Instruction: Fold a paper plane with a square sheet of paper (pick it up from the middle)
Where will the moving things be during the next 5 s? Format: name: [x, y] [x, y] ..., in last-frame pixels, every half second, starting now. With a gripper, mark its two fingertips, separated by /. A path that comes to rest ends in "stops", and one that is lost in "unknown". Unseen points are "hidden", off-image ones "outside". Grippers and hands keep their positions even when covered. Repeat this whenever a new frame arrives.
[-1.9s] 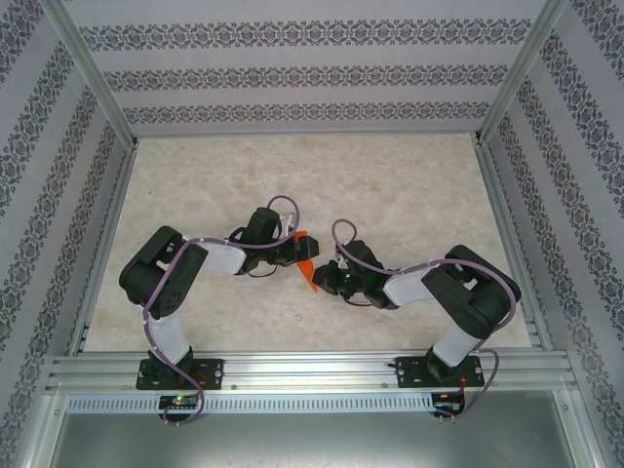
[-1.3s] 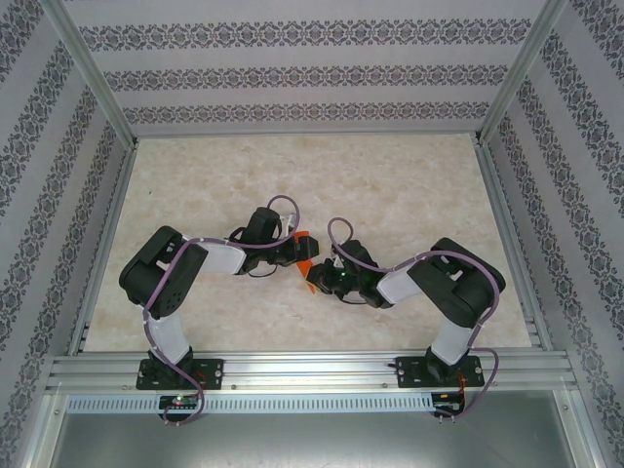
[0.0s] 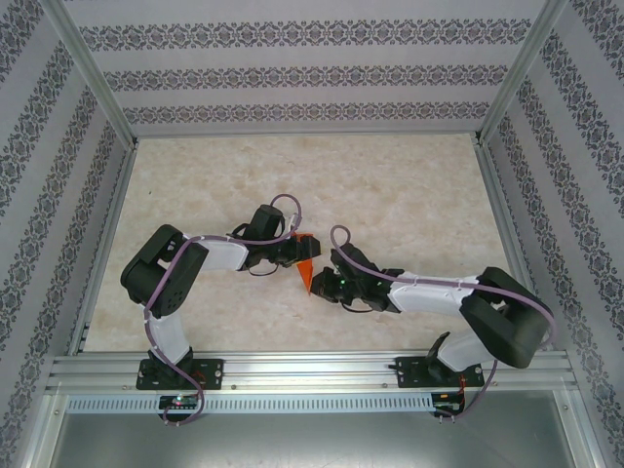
robot's left gripper: [307, 258]/[321, 253] [307, 259]/[321, 253] [307, 258]/[321, 252] [307, 259]/[321, 253] [307, 256]/[321, 250] [305, 250]/[318, 244] [292, 231]/[306, 225] [285, 216]/[297, 210] [301, 259]/[309, 256] stops
robot's right gripper: [311, 289]/[312, 290] [300, 275]/[302, 276] [302, 283]/[302, 283] [305, 285]/[306, 285] [306, 286]/[306, 286] [307, 287]/[307, 287] [307, 288]/[307, 288] [306, 290]/[306, 290] [307, 291]/[307, 291] stops

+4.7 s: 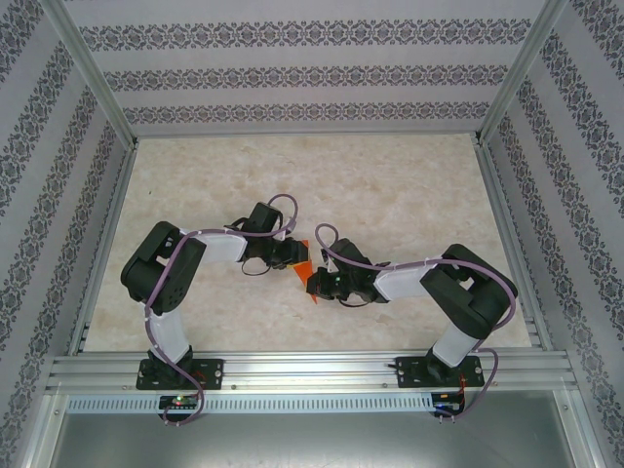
orange paper plane: [300, 262] [301, 263] [301, 264] [301, 264] [301, 264] [300, 263] [297, 262] [297, 264] [297, 267] [296, 270] [292, 273]
robot's left gripper: [301, 263]/[308, 260] [301, 263]/[308, 260] [301, 263]/[308, 260] [301, 263]/[308, 260] [301, 262]/[308, 260] [291, 249]/[300, 246] [275, 224]/[285, 220] [263, 235]/[280, 230] [275, 266]/[300, 263] [278, 268]/[288, 267] [273, 273]/[274, 273]
robot's right gripper: [306, 292]/[307, 292] [307, 297]/[308, 298] [316, 308]/[316, 308] [305, 288]/[307, 289] [305, 295]/[305, 295] [304, 295]/[304, 296] [302, 296]/[302, 296] [305, 263]/[319, 266] [353, 256]/[379, 268] [344, 264]/[367, 274] [303, 264]/[318, 267]

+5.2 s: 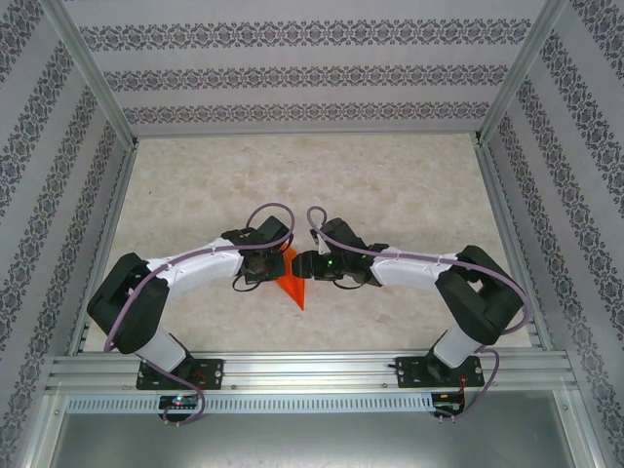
orange paper plane: [290, 274] [290, 274] [288, 275] [287, 274] [295, 268] [308, 264] [313, 263] [313, 264] stops
robot's left gripper: [271, 274]/[272, 273] [271, 274]/[272, 274] [270, 275]/[271, 274] [270, 274]/[271, 274] [281, 267]/[281, 267] [293, 265]/[294, 265] stops
robot's right gripper: [293, 270]/[307, 271] [288, 277]/[302, 278] [284, 283]/[298, 283] [292, 272]/[310, 271] [315, 260]/[334, 262] [333, 244]/[350, 249] [325, 253]/[339, 257] [307, 262]/[322, 264] [314, 258]/[330, 260] [303, 269]/[317, 269] [308, 276]/[321, 275]

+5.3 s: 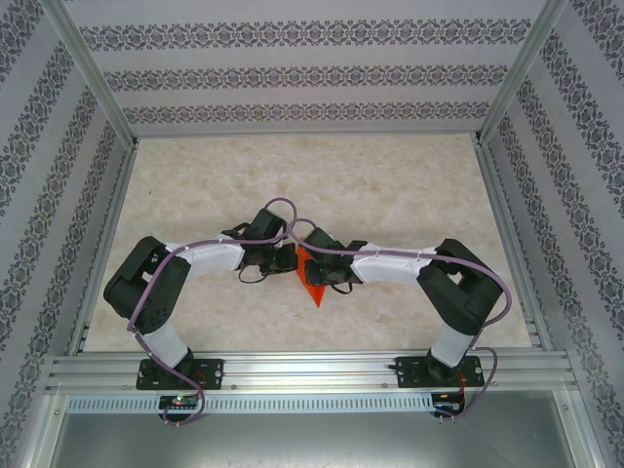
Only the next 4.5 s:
orange paper plane: [312, 270] [315, 265] [318, 255] [320, 248] [319, 250] [319, 246] [325, 245] stops
robot's left gripper: [295, 267]/[296, 267] [292, 267]/[296, 267] [277, 246]/[291, 242] [248, 252]/[264, 246] [244, 253]/[261, 246] [244, 253]/[260, 247] [233, 253]/[253, 246] [185, 244]/[218, 230] [160, 236]/[194, 221] [164, 228]/[198, 218]
robot's right gripper: [311, 276]/[319, 276] [313, 276]/[317, 276] [327, 252]/[328, 252] [322, 255]/[325, 255] [318, 256]/[327, 256] [313, 252]/[330, 253] [330, 209]/[362, 213] [434, 231]/[470, 244] [417, 208]/[451, 214] [414, 205]/[447, 208]

